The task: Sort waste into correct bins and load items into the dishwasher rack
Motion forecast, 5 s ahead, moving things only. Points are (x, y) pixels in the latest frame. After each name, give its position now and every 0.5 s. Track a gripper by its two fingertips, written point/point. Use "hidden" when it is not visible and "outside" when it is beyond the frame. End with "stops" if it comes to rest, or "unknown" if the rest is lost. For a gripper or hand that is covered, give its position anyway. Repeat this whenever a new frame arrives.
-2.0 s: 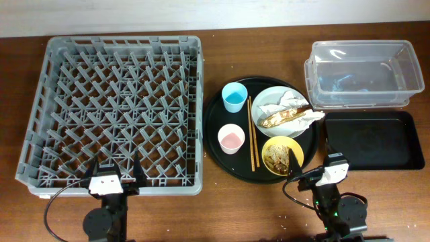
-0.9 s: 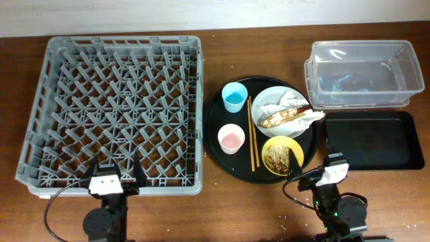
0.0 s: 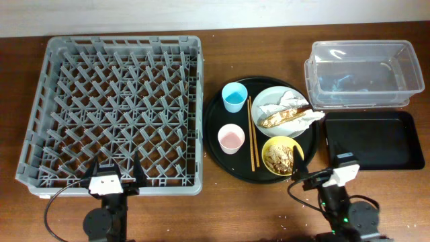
gold foil wrapper: (284, 117) (284, 117) (284, 117) (283, 117) (281, 117) (301, 90) (337, 62) (346, 86) stops
crumpled white napkin: (290, 111) (290, 111) (290, 111) (290, 111) (287, 112) (305, 83) (338, 51) (345, 74) stops
robot's right gripper: (296, 146)/(332, 139) (294, 114)/(332, 107) (271, 99)/(299, 111) (280, 102)/(301, 123) (284, 108)/(292, 117) (287, 98)/(287, 98) (356, 46)/(361, 54) (319, 59)/(349, 79) (252, 133)/(275, 136) (258, 143)/(271, 146) (262, 150)/(268, 151)

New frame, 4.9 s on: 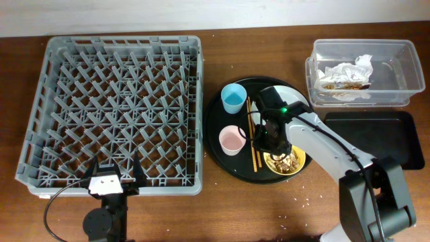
yellow bowl: (284, 155) (287, 155) (335, 132) (363, 121) (357, 120) (358, 117) (353, 98) (313, 126) (283, 153) (278, 156) (278, 156)
food scraps: (283, 159) (286, 159) (337, 137) (366, 139) (363, 145) stops
robot's right gripper: (262, 148)/(268, 149) (267, 152)/(267, 152) (324, 107)/(324, 107) (366, 113)/(366, 113) (365, 112)/(365, 112) (367, 110)/(367, 111) (371, 96)/(371, 96) (278, 121)/(278, 121) (263, 152)/(263, 152) (260, 141)/(269, 142) (248, 123)/(261, 125)

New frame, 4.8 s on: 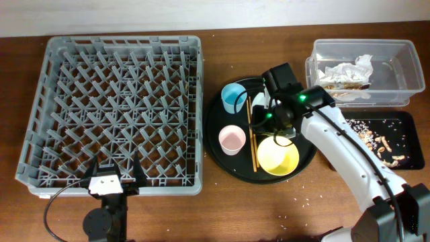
pink cup: (232, 140) (232, 140) (232, 140) (232, 140) (233, 138) (240, 122) (229, 99) (210, 103) (206, 104) (209, 99) (210, 96)
robot's left gripper: (97, 157)/(134, 153) (97, 157)/(134, 153) (99, 151)/(137, 150) (121, 104)/(157, 119) (129, 87)/(161, 98) (137, 87)/(166, 102) (208, 111)/(207, 117) (213, 110)/(213, 116) (214, 103)/(212, 110) (211, 98)/(210, 107) (210, 97)/(210, 105)
robot's right gripper: (251, 125)/(263, 127) (245, 123)/(263, 125) (243, 125)/(265, 128) (242, 120)/(262, 123) (241, 136)/(250, 137) (252, 124)/(253, 124) (238, 98)/(238, 98) (215, 107)/(215, 107) (217, 103)/(217, 103) (219, 102)/(219, 102) (220, 96)/(220, 96)

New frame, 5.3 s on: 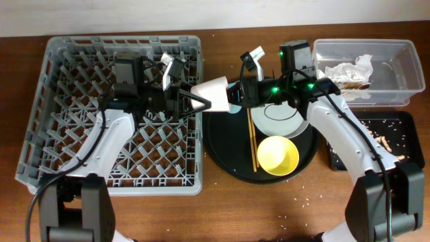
pink cup: (211, 95) (200, 111) (185, 137) (179, 151) (179, 154) stops
blue cup: (233, 98) (233, 98) (233, 98) (233, 97) (234, 96) (228, 90) (215, 90) (201, 91) (192, 97) (186, 109) (182, 117)
robot's left gripper: (210, 97)/(209, 104) (182, 88)/(193, 86) (162, 143)/(183, 145) (162, 145)/(193, 147) (162, 102)/(194, 100) (184, 89)/(199, 87) (196, 95)/(202, 93) (198, 93)/(198, 93) (173, 104)/(190, 101) (164, 113)/(185, 118) (179, 86)/(209, 92)
robot's right gripper: (221, 97)/(221, 97) (246, 104)/(271, 111) (272, 105)/(302, 112) (261, 93)/(289, 99) (244, 98)/(246, 99) (235, 76)/(235, 76) (214, 85)/(215, 85) (199, 91)/(200, 92) (232, 82)/(249, 93) (234, 85)/(253, 95) (269, 87)/(296, 96)

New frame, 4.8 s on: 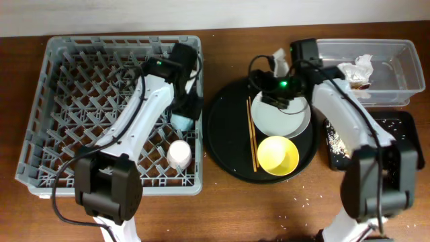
yellow bowl: (278, 156) (278, 156) (278, 156) (276, 158) (272, 159) (271, 159) (271, 159) (271, 159) (271, 159) (276, 159) (192, 72)
pale grey plate: (281, 112) (281, 112) (282, 114) (285, 118) (239, 74) hidden hidden (149, 63) stops
robot's left gripper: (164, 108)/(193, 115) (230, 76)/(257, 83) (252, 106)/(268, 110) (257, 110)/(262, 111) (242, 74)/(242, 74) (123, 26)/(123, 26) (122, 43)/(122, 43) (163, 62)/(191, 65) (247, 133)/(263, 141) (261, 148)/(261, 148) (189, 52)/(189, 52)
robot's right gripper: (240, 88)/(261, 98) (293, 96)/(323, 107) (294, 100)/(325, 111) (294, 100)/(325, 111) (293, 97)/(326, 109) (293, 96)/(326, 108) (293, 97)/(326, 109) (294, 87)/(327, 100) (364, 87)/(386, 115) stops

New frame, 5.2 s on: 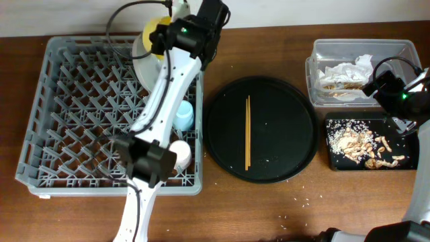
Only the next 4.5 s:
yellow bowl: (158, 37) (172, 53) (184, 78) stops
wooden chopstick: (247, 134) (247, 134) (247, 134) (247, 134) (245, 134) (233, 124) (222, 114) (151, 120) (158, 127) (162, 125)
robot's left gripper: (152, 38)/(152, 38) (171, 55)/(171, 55) (193, 55)/(210, 63) (237, 109)/(252, 114) (241, 114)/(249, 116) (241, 114)/(241, 114) (233, 89)/(233, 89) (155, 87)/(155, 87) (147, 99)/(160, 99) (235, 109)/(247, 111)

